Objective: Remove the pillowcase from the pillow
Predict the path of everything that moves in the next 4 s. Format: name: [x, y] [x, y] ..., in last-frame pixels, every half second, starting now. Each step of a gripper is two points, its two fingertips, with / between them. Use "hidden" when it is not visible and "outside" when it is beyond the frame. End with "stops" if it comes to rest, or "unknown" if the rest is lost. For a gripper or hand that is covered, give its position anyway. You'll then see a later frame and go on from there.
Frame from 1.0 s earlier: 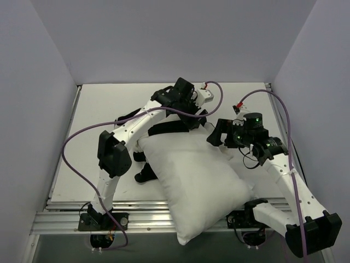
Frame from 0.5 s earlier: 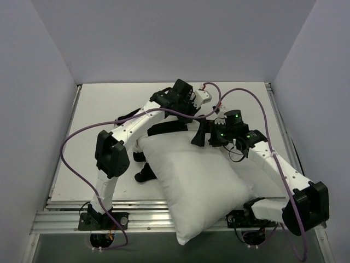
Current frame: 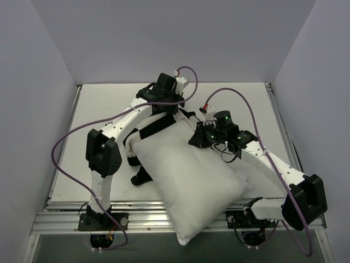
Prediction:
white pillow: [188, 171] [196, 160] [206, 146] [215, 142] [217, 136] [206, 126] stops
black and white checkered pillowcase: [153, 136] [146, 129] [133, 132] [133, 129] [112, 126] [107, 131] stops
robot's left gripper: [176, 110]/[176, 110] [147, 94]/[147, 94] [113, 96]/[113, 96] [105, 100]/[105, 100] [88, 81]/[88, 81] [111, 131]/[122, 129] [80, 109]/[102, 104] [14, 134]/[44, 123] [8, 149]/[38, 136]
robot's right gripper: [189, 143]/[190, 142] [203, 142]/[204, 142] [219, 140]/[221, 139] [222, 128]/[224, 128] [224, 108]/[226, 108] [215, 107]/[220, 109] [237, 84]/[262, 91] [297, 102]/[329, 115] [300, 112]/[332, 126]

